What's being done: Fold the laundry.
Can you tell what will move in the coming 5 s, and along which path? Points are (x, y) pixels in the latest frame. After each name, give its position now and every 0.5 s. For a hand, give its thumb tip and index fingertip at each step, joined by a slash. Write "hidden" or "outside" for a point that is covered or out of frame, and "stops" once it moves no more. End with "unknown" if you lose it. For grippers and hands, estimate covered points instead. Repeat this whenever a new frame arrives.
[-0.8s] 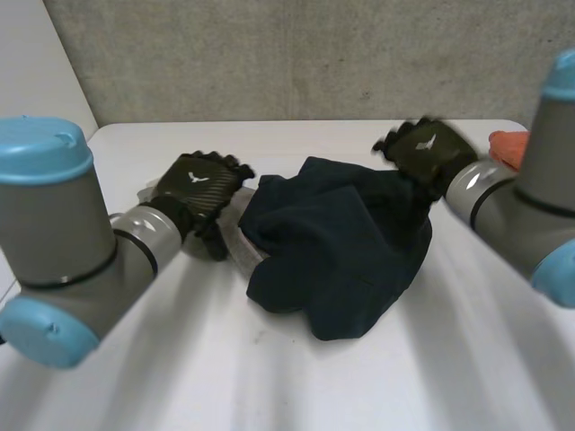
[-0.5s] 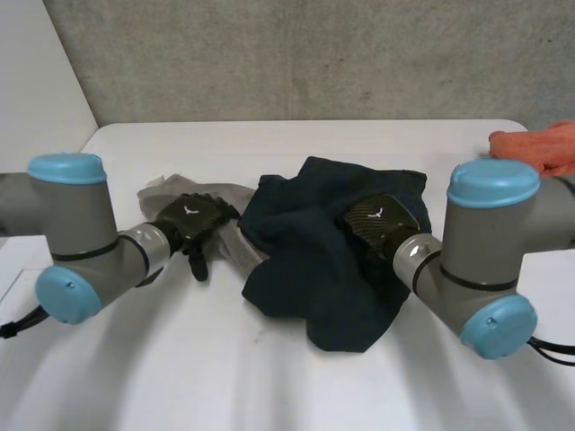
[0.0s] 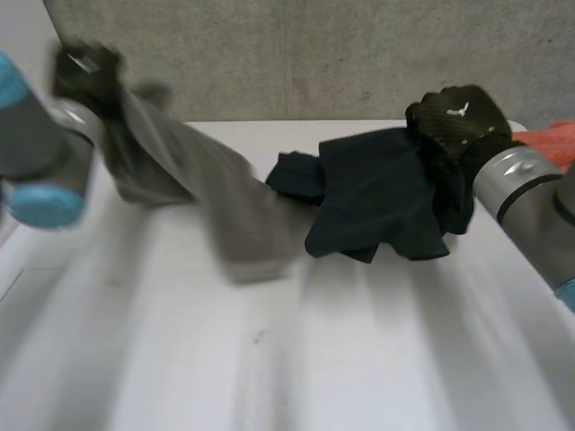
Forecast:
dark navy shorts: (377, 193) (351, 247) (350, 263) (355, 269) (356, 260) (358, 254) (353, 222) (329, 107) (315, 187) (307, 247) (307, 245)
gray towel: (199, 181) (99, 196) (78, 198) stops
left robot hand: (117, 115)/(124, 97) (91, 164)/(99, 101) (163, 231)/(180, 172) (261, 304)/(288, 259) (257, 278)/(286, 225) (250, 263)/(280, 208) (238, 283)/(261, 249) outside (182, 208)/(199, 175) (185, 305)/(208, 249) (197, 319)/(221, 281)
right robot hand: (433, 175)/(415, 148) (345, 257)/(322, 230) (383, 286)/(354, 253) (452, 301)/(416, 260) (446, 247)/(413, 199) (438, 226)/(408, 172) (422, 312)/(399, 259) outside (409, 173)/(388, 137) (416, 290)/(388, 229) (419, 305)/(394, 266)

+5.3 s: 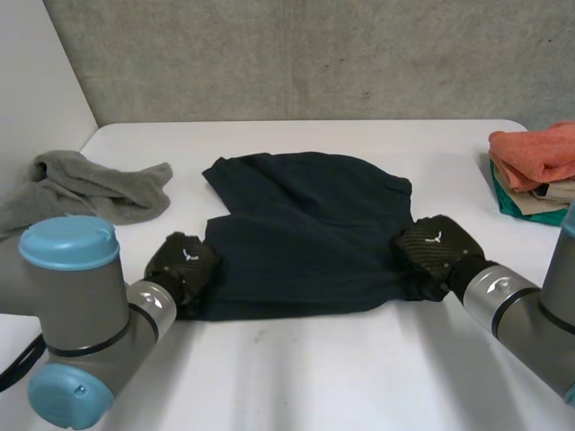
dark navy shorts: (305, 242) (296, 211) (323, 73) (310, 156) (320, 288) (323, 314) (323, 314) (318, 312) (314, 307) (312, 302) (310, 296)
left robot hand: (196, 310)/(216, 286) (130, 193)/(150, 178) outside (201, 233)/(217, 211) (195, 390)/(213, 369) (198, 317)/(234, 265) (219, 259)/(243, 220) (206, 253)/(222, 230) (191, 281)/(206, 262) (186, 346)/(207, 319) (182, 412)/(208, 376)
right robot hand: (413, 293)/(398, 272) (490, 171)/(467, 153) outside (404, 201)/(390, 180) (458, 340)/(433, 316) (464, 362)/(424, 321) (459, 365)/(411, 315) (455, 365)/(408, 315) (451, 357)/(405, 308) (447, 339)/(403, 292) (443, 322)/(401, 275)

